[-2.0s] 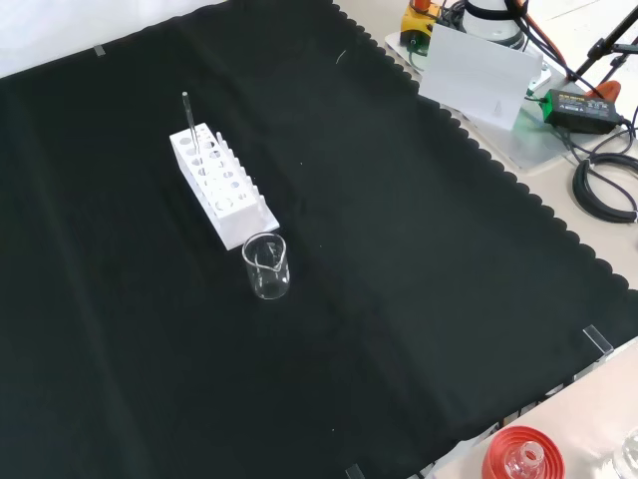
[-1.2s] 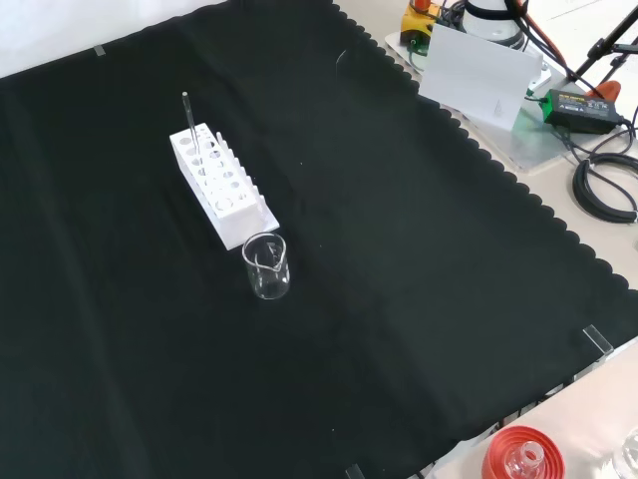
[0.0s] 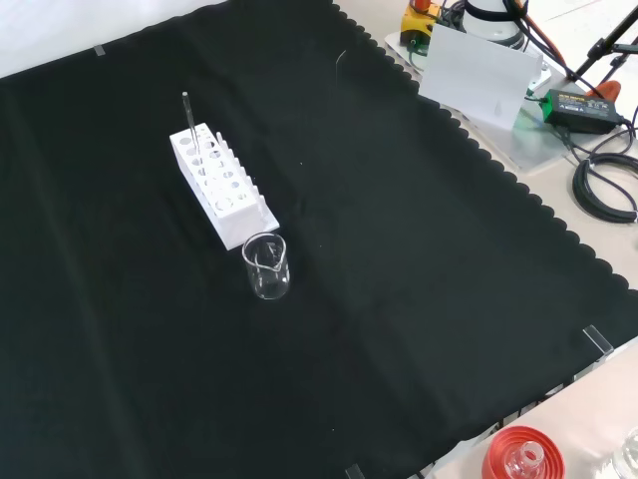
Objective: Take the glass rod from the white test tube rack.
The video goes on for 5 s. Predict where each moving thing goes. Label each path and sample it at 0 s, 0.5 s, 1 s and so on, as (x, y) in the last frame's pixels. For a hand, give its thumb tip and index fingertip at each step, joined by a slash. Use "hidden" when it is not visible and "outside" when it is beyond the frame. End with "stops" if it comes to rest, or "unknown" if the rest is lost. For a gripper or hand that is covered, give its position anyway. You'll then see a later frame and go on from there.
white and black robot hand: outside outside outside (244, 19)/(147, 0) (235, 37)/(140, 13) (223, 52)/(131, 35) (223, 59)/(134, 45) (225, 74)/(139, 66) (227, 90)/(144, 86) (222, 100)/(146, 101) (214, 106)/(148, 112)

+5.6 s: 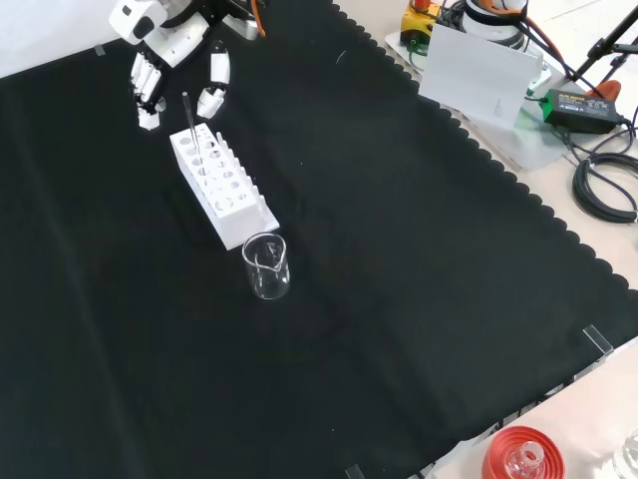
clear glass rod: (196, 149) (196, 149) (196, 149) (196, 149) (196, 147) (197, 139) (197, 131) (205, 109) (214, 90) (227, 79) (235, 77)
white and black robot hand: (204, 114)/(150, 126) (199, 113)/(157, 124) (198, 111)/(163, 123) (197, 110)/(169, 122) (197, 107)/(175, 118) (199, 98)/(182, 106) (201, 90)/(188, 93) (211, 65)/(197, 66) (225, 43)/(210, 43) (239, 33)/(224, 31) (248, 30)/(233, 27)

